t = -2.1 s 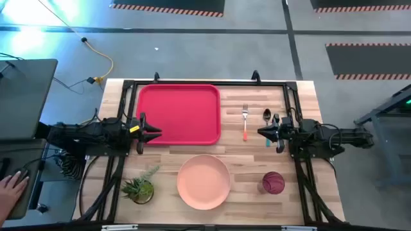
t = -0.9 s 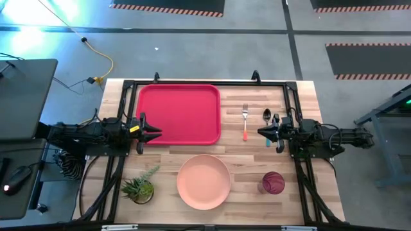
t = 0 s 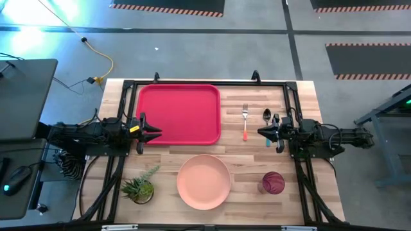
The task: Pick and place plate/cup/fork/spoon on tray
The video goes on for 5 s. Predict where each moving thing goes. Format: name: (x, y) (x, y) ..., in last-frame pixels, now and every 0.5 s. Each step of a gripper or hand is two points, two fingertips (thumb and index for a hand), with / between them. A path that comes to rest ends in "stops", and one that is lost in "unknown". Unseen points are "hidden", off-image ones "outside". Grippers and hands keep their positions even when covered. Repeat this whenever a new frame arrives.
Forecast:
robot's left gripper: (162, 132)/(162, 135) (162, 132)/(162, 135) (162, 132)/(162, 135) (162, 131)/(162, 134) (161, 122)/(161, 124) (159, 117)/(159, 119) stops
robot's right gripper: (258, 131)/(258, 130) (258, 131)/(258, 130) (258, 131)/(258, 130) (258, 132)/(258, 130) (258, 130)/(258, 129) (274, 108)/(274, 107) (293, 88)/(293, 87) (278, 79)/(279, 79) (265, 103)/(266, 103) (253, 117)/(255, 117) (245, 117)/(249, 117)

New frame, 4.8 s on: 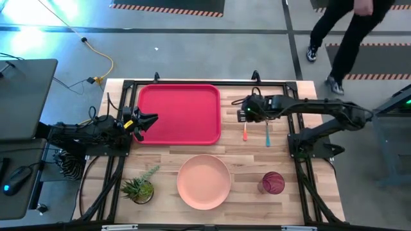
fork with orange handle: (245, 122) (245, 122) (245, 122) (245, 122) (238, 116) (231, 110) (224, 103) (211, 92) (206, 105) (208, 113) (209, 116)
hand on the right: (371, 13)/(365, 15) (337, 8)/(331, 10) (344, 83)/(338, 85) (363, 133)/(356, 129) outside outside outside outside outside outside outside
robot's right gripper: (247, 117)/(249, 117) (244, 117)/(248, 117) (243, 119)/(247, 119) (243, 119)/(246, 119) (244, 119)/(244, 119) (234, 114)/(234, 114) (220, 97)/(220, 97) (210, 85)/(210, 85) (205, 98)/(205, 98) (207, 108)/(207, 108) (209, 112)/(209, 112)

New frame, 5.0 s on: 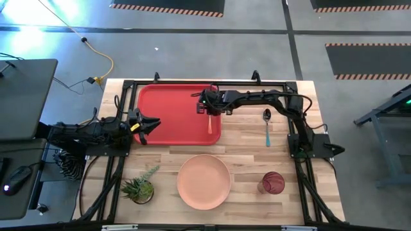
fork with orange handle: (209, 116) (211, 116) (212, 117) (212, 117) (212, 117) (212, 117) (214, 117) (218, 117) (221, 117) (227, 117) (232, 117)
red tray: (178, 114) (178, 114) (178, 114) (178, 114) (178, 114) (178, 114) (180, 114) (184, 114) (187, 114) (193, 114) (198, 114)
robot's right gripper: (209, 112)/(209, 112) (211, 113)/(212, 113) (211, 114)/(211, 114) (211, 113)/(212, 113) (214, 111)/(215, 111) (216, 111)/(217, 111) (215, 111)/(217, 111) (218, 110)/(220, 110) (224, 110)/(225, 110) (230, 111)/(232, 111) (236, 110)/(238, 110)

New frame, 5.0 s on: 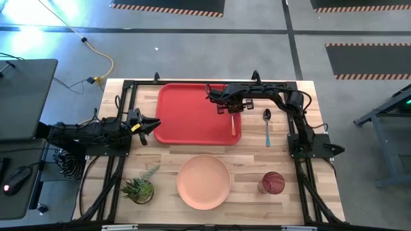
robot's right gripper: (236, 110)/(238, 110) (242, 109)/(243, 109) (238, 106)/(239, 106) (239, 112)/(240, 112) (241, 111)/(243, 110) (245, 110)/(247, 110) (241, 108)/(242, 107) (242, 107)/(243, 107) stops

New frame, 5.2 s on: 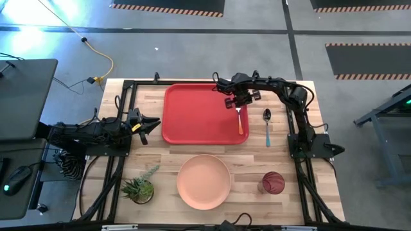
robot's left gripper: (160, 119)/(160, 122) (160, 119)/(160, 122) (160, 119)/(160, 122) (160, 119)/(160, 122) (160, 119)/(160, 122) (159, 117)/(159, 119) (154, 113)/(154, 115) (156, 107)/(156, 110) (164, 102)/(166, 106) (177, 112)/(180, 118) (185, 132)/(188, 137)
robot's right gripper: (243, 105)/(246, 104) (245, 104)/(248, 103) (245, 106)/(248, 105) (248, 105)/(251, 105) (247, 105)/(250, 104) (243, 105)/(246, 104) (234, 105)/(238, 104) (230, 98)/(233, 96) (233, 94)/(236, 92) (234, 96)/(236, 94) (236, 99)/(239, 96)

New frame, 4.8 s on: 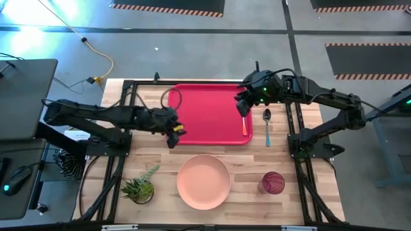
pink plate: (204, 182) (204, 182) (204, 182) (204, 182) (203, 181) (203, 181) (205, 176) (207, 150) (208, 124) (203, 108) (202, 111)
robot's left gripper: (184, 126)/(186, 132) (185, 139)/(189, 144) (185, 148)/(188, 152) (186, 155)/(189, 160) (185, 158)/(188, 163) (186, 160)/(187, 161) (191, 158)/(191, 158) (194, 131)/(194, 131) (188, 109)/(188, 109) (182, 93)/(182, 93) (183, 100)/(183, 100)
robot's right gripper: (235, 97)/(237, 95) (237, 100)/(239, 97) (238, 100)/(240, 97) (238, 100)/(240, 97) (238, 100)/(240, 97) (238, 100)/(241, 98) (239, 99)/(241, 96) (239, 98)/(241, 95) (241, 91)/(243, 89) (242, 88)/(245, 86) (242, 87)/(245, 86)

